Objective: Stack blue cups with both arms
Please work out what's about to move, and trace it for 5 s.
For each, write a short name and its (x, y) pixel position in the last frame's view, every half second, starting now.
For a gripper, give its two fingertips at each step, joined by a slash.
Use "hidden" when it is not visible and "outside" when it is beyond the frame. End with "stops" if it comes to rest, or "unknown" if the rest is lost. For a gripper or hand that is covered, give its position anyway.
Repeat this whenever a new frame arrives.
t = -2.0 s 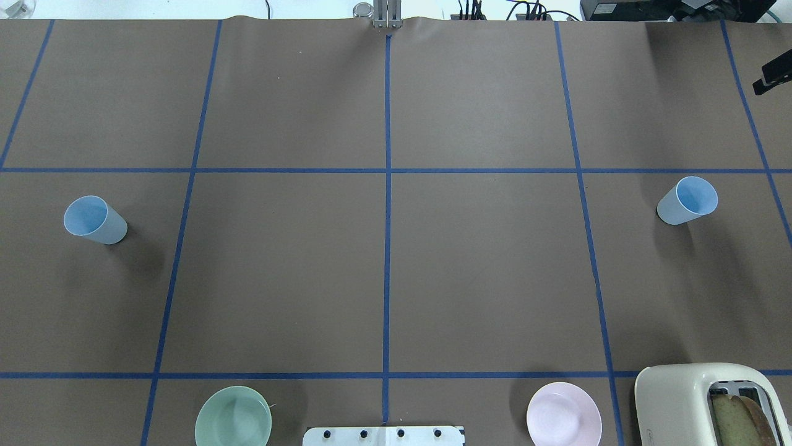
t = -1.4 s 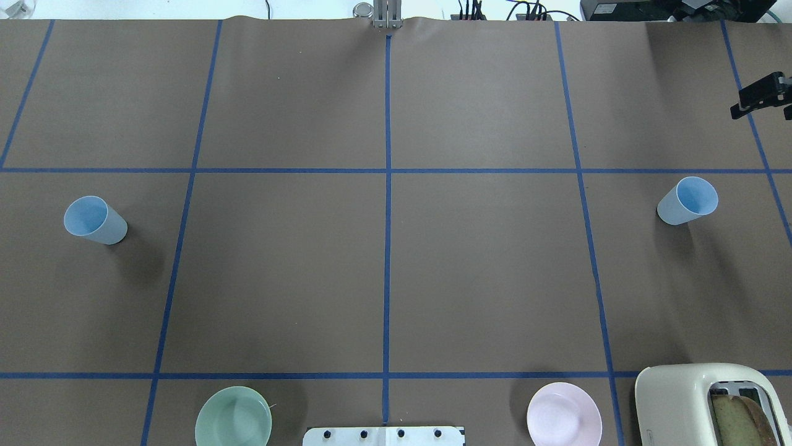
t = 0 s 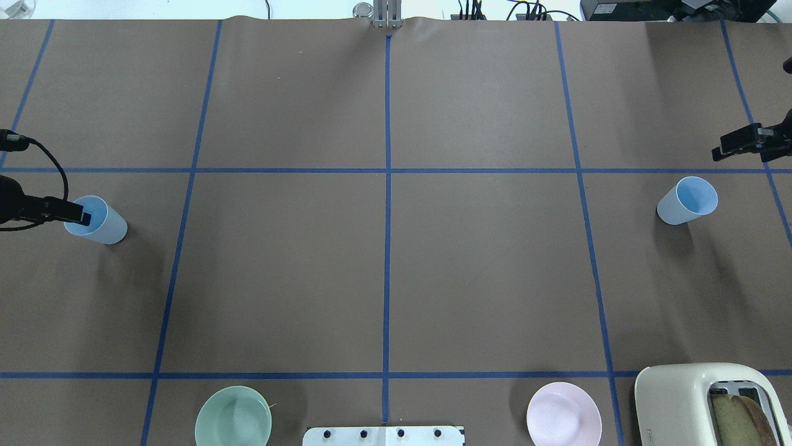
light blue cup: (95, 219) (97, 219) (100, 219) (123, 207) (152, 190) (172, 168) (178, 159) (178, 157) (178, 156) (216, 146) (292, 172)
light blue cup: (687, 199) (687, 199) (687, 199) (687, 199) (687, 199) (687, 199) (687, 199) (687, 199) (687, 201) (685, 172) (667, 128)
robot's left gripper: (44, 217)/(87, 219) (47, 225)/(89, 227) (68, 225)/(91, 227) (99, 221)/(100, 221) (134, 196)/(136, 196) (158, 169)/(160, 169) (159, 161)/(160, 161) (160, 160)/(161, 160) (160, 160)/(161, 160) (183, 150)/(185, 150) (286, 177)/(288, 177)
robot's right gripper: (716, 156)/(761, 156) (715, 156)/(760, 156) (715, 155)/(759, 156) (715, 155)/(760, 156) (711, 162)/(756, 163) (702, 177)/(746, 176) (692, 191)/(736, 189) (688, 200)/(731, 198) (699, 202)/(710, 202) (702, 183)/(704, 182) (681, 115)/(683, 115)

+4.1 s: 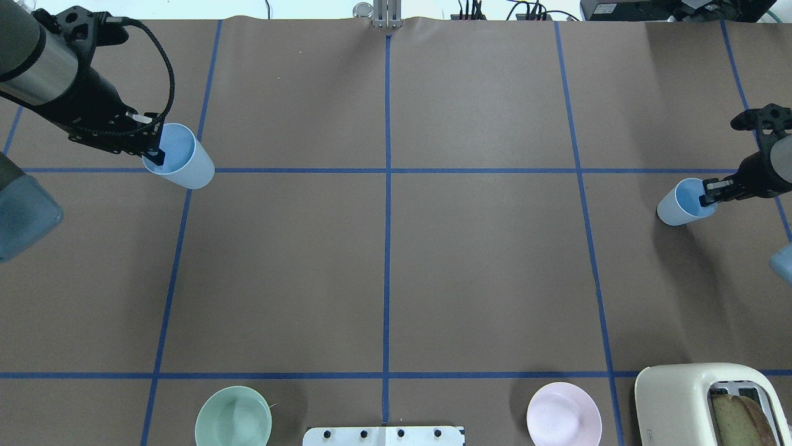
light blue cup: (178, 156) (222, 144) (304, 177) (378, 212) (392, 227) stops
light blue cup: (687, 202) (685, 167) (664, 122) (644, 82) (641, 73) (637, 70) (598, 69) (503, 115) (450, 166) (421, 204) (400, 226)
robot's left gripper: (160, 160)/(161, 159) (194, 148)/(196, 147) (299, 183)/(301, 182) (363, 218)/(364, 217) (373, 229)/(375, 229) (370, 228)/(386, 225) (312, 179)/(360, 170) (155, 102)/(202, 95) (54, 82)/(100, 80) (23, 79)/(70, 78) (19, 79)/(65, 78)
robot's right gripper: (700, 202)/(707, 201) (702, 174)/(704, 174) (678, 108)/(679, 109) (663, 84)/(665, 84) (661, 75)/(662, 76) (658, 72)/(660, 72) (620, 71)/(622, 71) (519, 121)/(521, 122) (465, 177)/(467, 178) (441, 210)/(443, 211) (420, 237)/(422, 238)

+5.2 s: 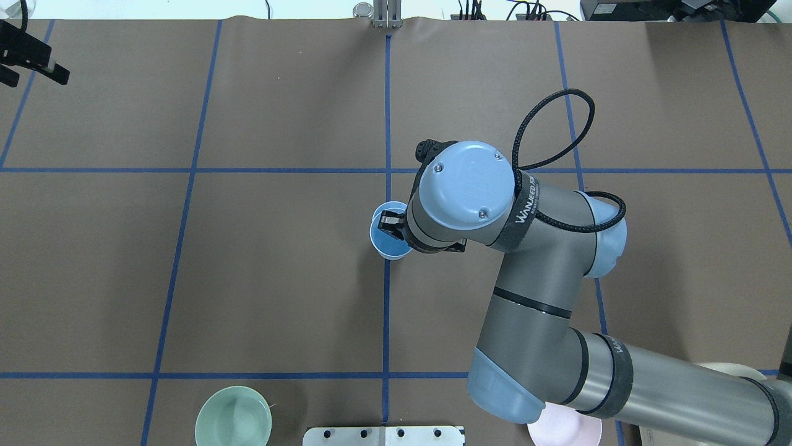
light blue cup: (392, 230) (389, 223) (393, 206) (397, 194) (394, 203) (392, 208) (393, 219) stops
robot's left gripper: (18, 80)/(64, 79) (14, 83)/(61, 82) (11, 87)/(58, 86) (11, 89)/(58, 88) (11, 90)/(59, 89) (12, 90)/(59, 89) (12, 91)/(59, 90) (7, 94)/(54, 94) outside/(6, 112) outside outside
robot's right gripper: (414, 241)/(415, 241) (409, 233)/(411, 234) (425, 201)/(427, 202) (418, 198)/(419, 198) (414, 208)/(416, 209) (412, 212)/(414, 213) (406, 210)/(421, 213) (422, 165)/(473, 174) (601, 89)/(653, 86) (737, 70)/(785, 67) (777, 87)/outside

